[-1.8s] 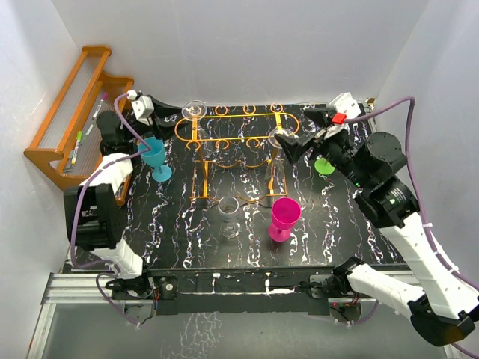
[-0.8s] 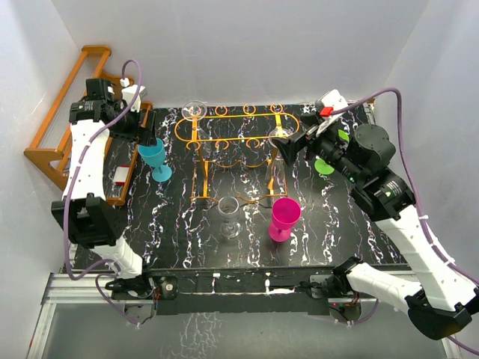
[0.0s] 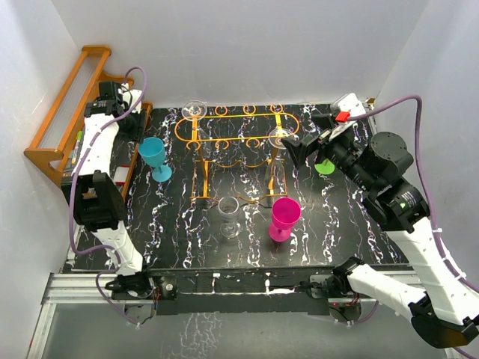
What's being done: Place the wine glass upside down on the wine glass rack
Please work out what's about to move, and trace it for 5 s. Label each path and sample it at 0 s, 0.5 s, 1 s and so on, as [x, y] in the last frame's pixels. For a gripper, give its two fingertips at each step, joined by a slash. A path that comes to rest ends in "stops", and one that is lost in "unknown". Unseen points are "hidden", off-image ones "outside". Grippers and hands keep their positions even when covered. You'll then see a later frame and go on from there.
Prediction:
blue plastic wine glass: [155, 158] [153, 154] [165, 85] [184, 29] [225, 26] [236, 41] [247, 56] [252, 59] [256, 62] [261, 66] [262, 68]
robot's left gripper: [131, 141]/[142, 142] [139, 144]/[140, 144] [145, 68]/[146, 69] [165, 11]/[166, 12] [227, 39]/[228, 40] [240, 64]/[241, 65] [240, 81]/[241, 81] [243, 85]/[243, 85] [249, 92]/[250, 92] [252, 94]/[253, 94] [252, 95]/[253, 95]
robot's right gripper: [282, 137]/[311, 116] [283, 135]/[313, 115] [277, 128]/[306, 109] [279, 116]/[310, 98] [268, 68]/[298, 48] [272, 29]/[289, 14] [283, 22]/[289, 16] [274, 32]/[275, 27] [277, 34]/[275, 28] [274, 38]/[273, 32] [273, 36]/[272, 34]

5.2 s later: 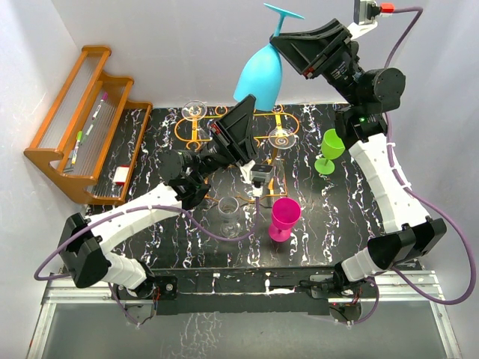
blue plastic wine glass: [263, 69] [266, 70] [275, 78] [323, 57] [321, 73] [303, 98] [292, 98] [277, 107] [276, 111] [276, 114] [276, 118]
robot's left gripper: [255, 97]/[255, 96] [257, 98]/[257, 98] [249, 90]/[257, 87] [204, 75]/[217, 77] [111, 21]/[151, 45] [133, 83]/[164, 115] [179, 159]/[189, 191] [182, 164]/[191, 194] [182, 166]/[191, 196] stops
robot's right gripper: [272, 37]/[272, 35] [273, 36]/[273, 35] [287, 48]/[287, 47] [346, 22]/[346, 21] [335, 54]/[336, 54] [300, 86]/[301, 84] [291, 88]/[293, 85] [275, 100]/[276, 97] [274, 106]/[275, 104] [273, 112]/[274, 109] [274, 113]/[276, 107]

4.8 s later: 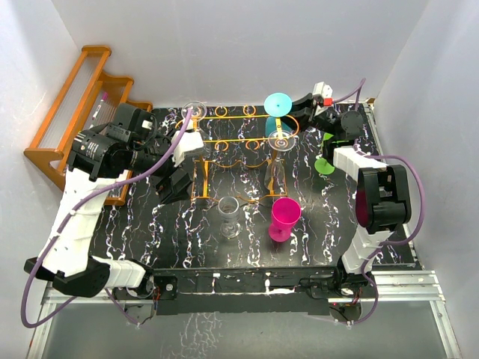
blue plastic wine glass: [277, 116] [275, 121] [274, 126] stops
robot's left gripper: [182, 168]/[191, 197] [184, 175]/[192, 203] [187, 178]/[194, 205] [201, 188]/[206, 213] [217, 189]/[223, 206] [223, 198]/[228, 211] [222, 208]/[224, 223] [225, 211]/[224, 225] [229, 208]/[227, 222] [229, 209]/[227, 223] [227, 215]/[226, 224]
robot's right gripper: [273, 113]/[275, 109] [279, 119]/[290, 95] [291, 112]/[305, 90] [314, 84]/[339, 70] [339, 82]/[364, 89] [327, 112]/[349, 114] [329, 111]/[351, 113] [331, 107]/[354, 110] stops

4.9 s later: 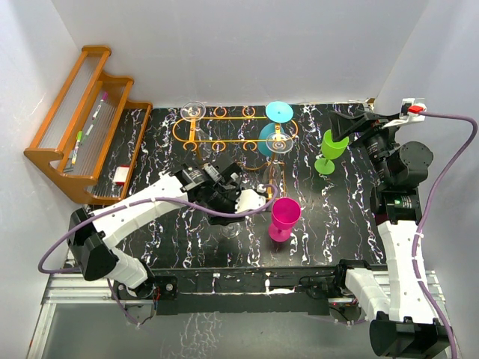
clear wine glass: [229, 216] [229, 213] [231, 221] [239, 210] [233, 126] [242, 31] [271, 59] [253, 66] [267, 75] [273, 81] [275, 87]
robot's left gripper: [227, 214]/[226, 225] [227, 221]/[227, 224] [227, 225]/[227, 227] [226, 216]/[225, 219] [208, 173]/[208, 178] [247, 55]/[249, 60] [276, 80]/[278, 81] [260, 81]/[263, 81] [271, 95]/[273, 96] [274, 102]/[276, 102] [273, 105]/[275, 106]
robot's right gripper: [331, 110]/[357, 110] [332, 110]/[358, 110] [333, 109]/[359, 110] [345, 95]/[376, 94] [363, 67]/[400, 63] [349, 44]/[369, 35] [320, 49]/[321, 43] [304, 62]/[299, 45] [293, 53]/[289, 30] [273, 58]/[271, 43] [276, 59]/[276, 49]

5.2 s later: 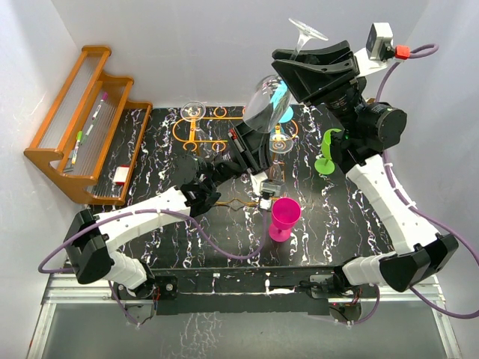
clear wine glass: [275, 89] [267, 86] [270, 93] [271, 93] [289, 91] [330, 110] [279, 169] [257, 208] [242, 211] [242, 182] [238, 173]
robot's left gripper: [273, 107]/[274, 107] [266, 105]/[267, 105] [268, 111]/[269, 111] [267, 111]/[268, 111] [262, 114]/[271, 115] [213, 100]/[229, 105] [86, 52]/[128, 65] [97, 67]/[134, 80] [90, 70]/[129, 83] [87, 69]/[130, 84] [41, 108]/[94, 120]
robot's right gripper: [274, 59]/[275, 51] [281, 66]/[284, 53] [272, 68]/[273, 56] [274, 68]/[274, 65] [287, 60]/[288, 57] [334, 89]/[336, 84] [264, 164]/[265, 162] [238, 221]/[239, 218] [240, 207]/[243, 204] [237, 172]/[240, 171] [230, 164]/[233, 163]

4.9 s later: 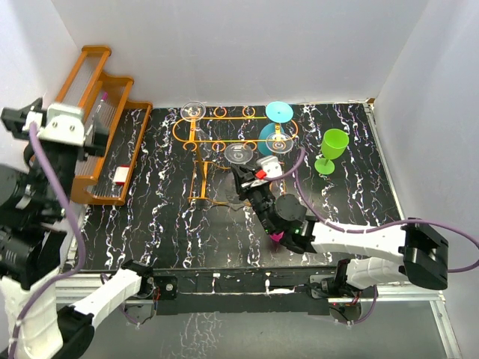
clear wine glass: [237, 174] [241, 171] [246, 168] [250, 165] [248, 163] [245, 161] [248, 160] [249, 160] [247, 161] stops
robot's left gripper: [45, 96]/[98, 109] [55, 120]/[104, 134] [56, 127]/[104, 141] [58, 131]/[105, 145] [60, 134]/[107, 148] [59, 135]/[106, 149] [60, 137]/[107, 151] [60, 141]/[107, 155] [60, 142]/[107, 157] [63, 146]/[109, 162] [66, 149]/[111, 165]
robot's right gripper: [232, 164]/[235, 163] [234, 161]/[237, 160] [244, 158]/[247, 157] [250, 153]/[253, 153] [245, 154]/[248, 154] [241, 152]/[245, 151] [245, 151]/[248, 150] [247, 151]/[250, 151] [242, 152]/[246, 152] [242, 155]/[246, 155] [239, 156]/[249, 155]

